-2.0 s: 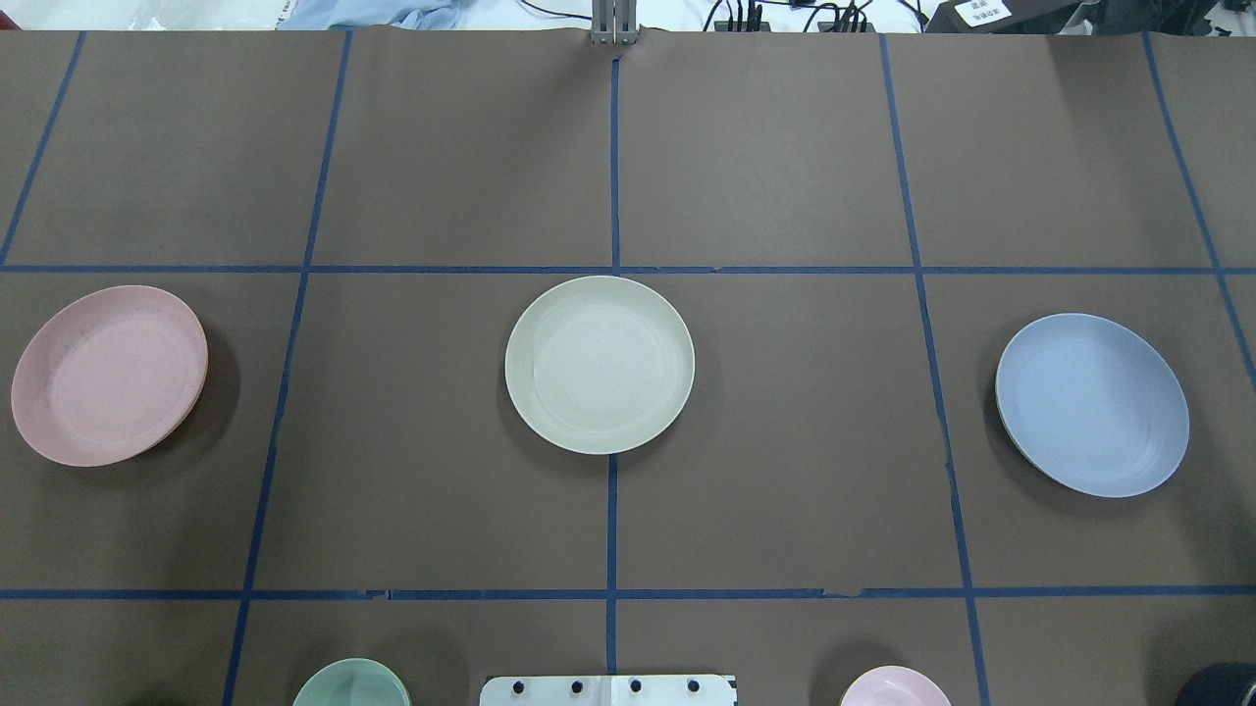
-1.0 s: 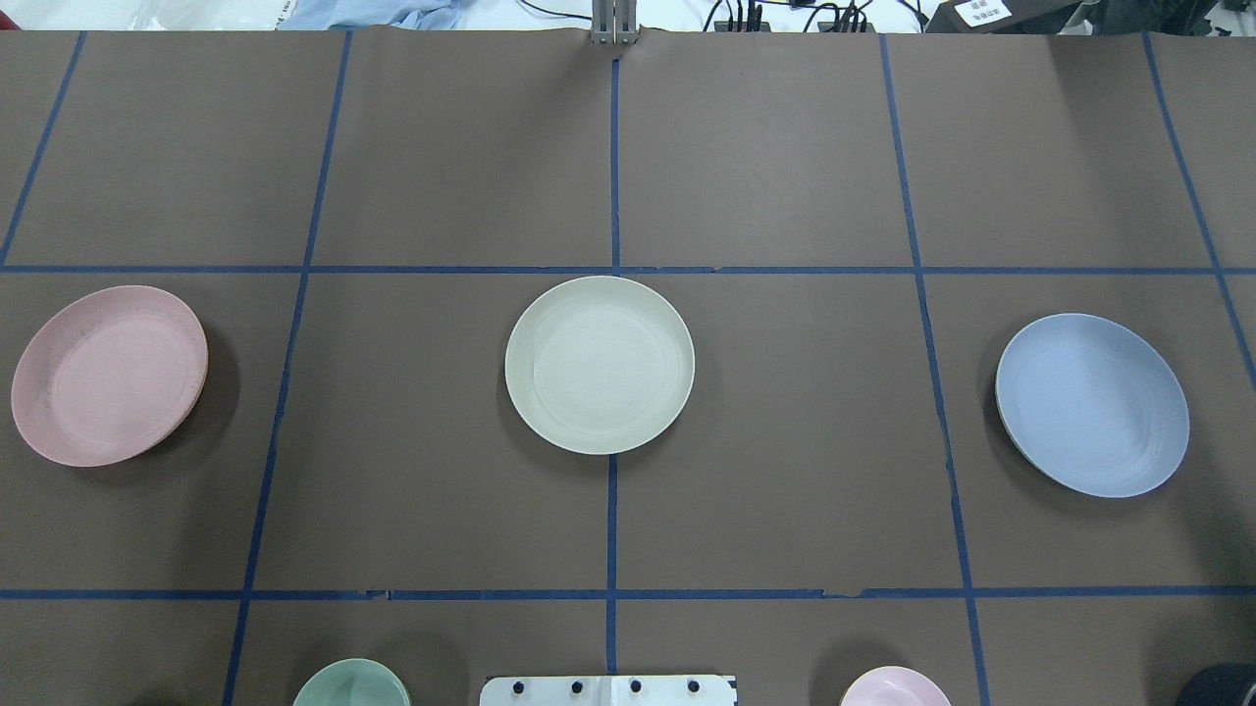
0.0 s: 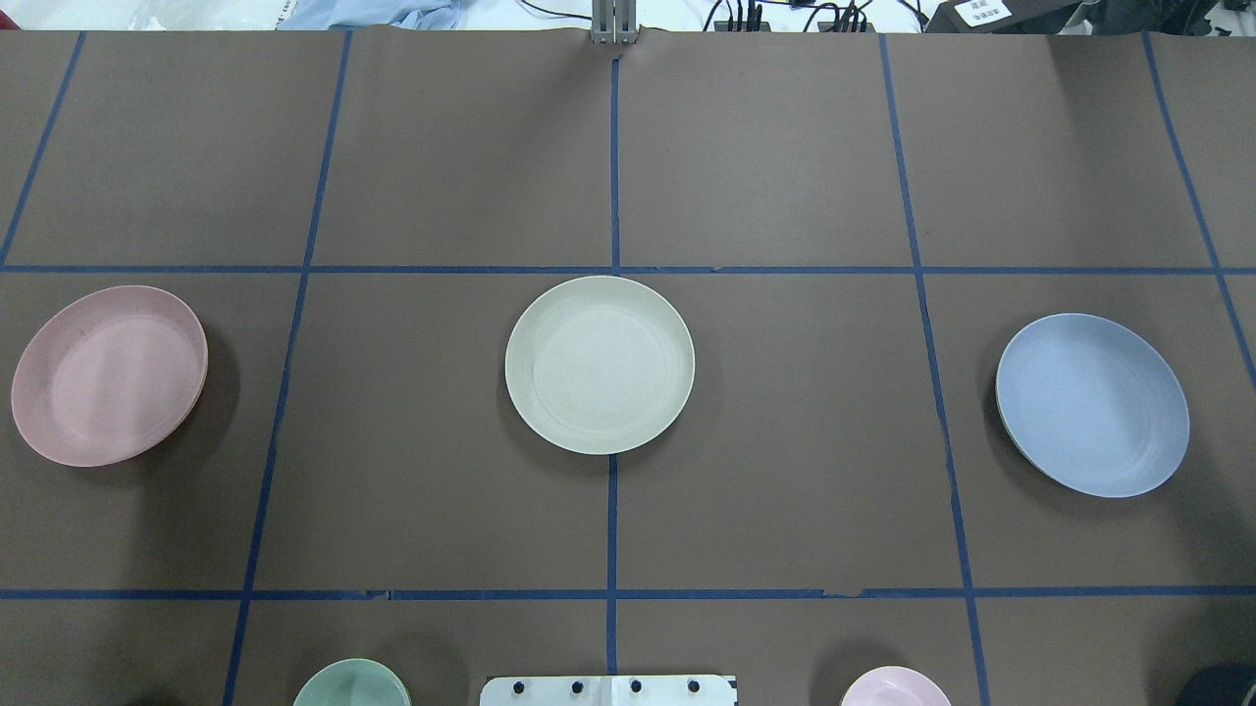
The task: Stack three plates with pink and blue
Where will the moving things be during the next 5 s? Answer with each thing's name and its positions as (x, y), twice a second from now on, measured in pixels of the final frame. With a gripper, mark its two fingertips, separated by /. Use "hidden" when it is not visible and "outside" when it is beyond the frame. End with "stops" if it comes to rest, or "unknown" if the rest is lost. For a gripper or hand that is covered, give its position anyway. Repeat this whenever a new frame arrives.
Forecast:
pink plate: (110, 375) (110, 375) (110, 375) (110, 375) (106, 390) (110, 403) (142, 406) (245, 322) (466, 312) (576, 330) (600, 355)
robot's left gripper: outside outside/(8, 345) outside/(41, 377) (11, 368)/(43, 378) (27, 371)/(34, 372) (32, 369)/(35, 370) (65, 369)/(67, 370) (158, 288)/(161, 289) (376, 271)/(379, 271) (493, 326)/(496, 325) (506, 343)/(509, 343)

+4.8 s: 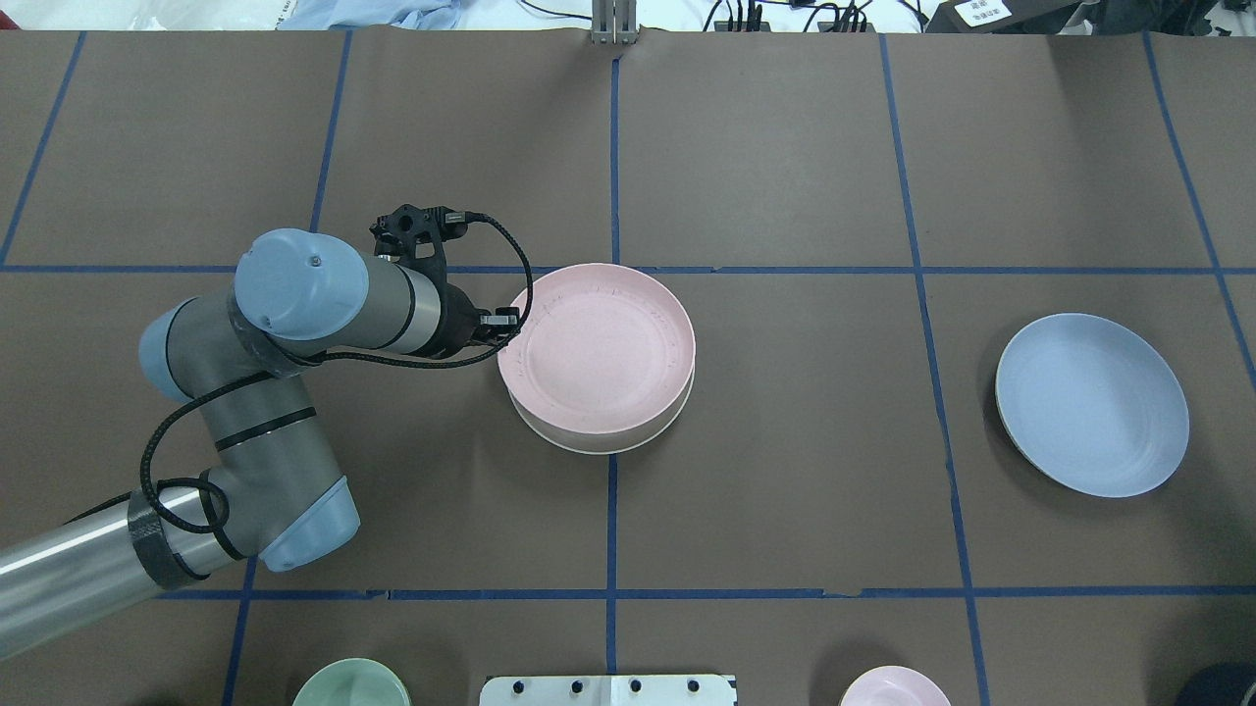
blue plate: (1091, 404) (1091, 404) (1091, 404) (1091, 404) (1091, 404) (1091, 404) (1091, 404) (1086, 403) (1050, 389) (904, 318) (709, 287)
robot's left gripper: (501, 337)/(504, 336) (508, 346)/(511, 346) (493, 343)/(524, 340) (394, 302)/(466, 311) (160, 210)/(230, 247) (0, 170)/(74, 219) stops
robot's right gripper: outside outside outside (1240, 270)/outside (1156, 351)/(1224, 342) (1146, 384)/(1191, 380) (1162, 401)/(1195, 399) (1163, 402)/(1181, 401) (1137, 381)/(1141, 380) (992, 298)/(995, 299) (799, 291)/(802, 292)

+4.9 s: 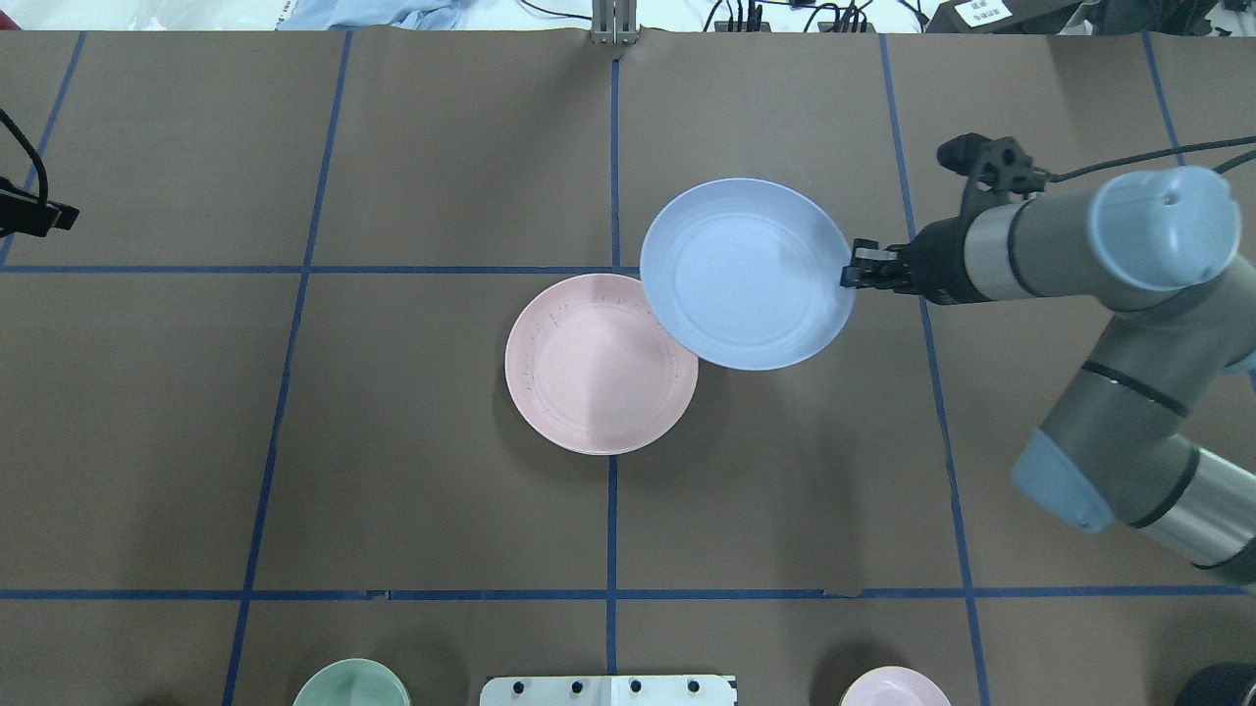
blue plate: (748, 273) (625, 332) (605, 355) stops
robot's left gripper: outside/(69, 218) outside/(73, 216) outside/(73, 216) outside/(72, 218) outside/(58, 225) outside outside outside outside outside outside
robot's right gripper: (838, 281)/(841, 282) (712, 346)/(716, 347) (687, 357)/(691, 358) (679, 352)/(721, 359) (749, 284)/(830, 286) (1015, 171)/(1097, 149) outside outside outside outside outside

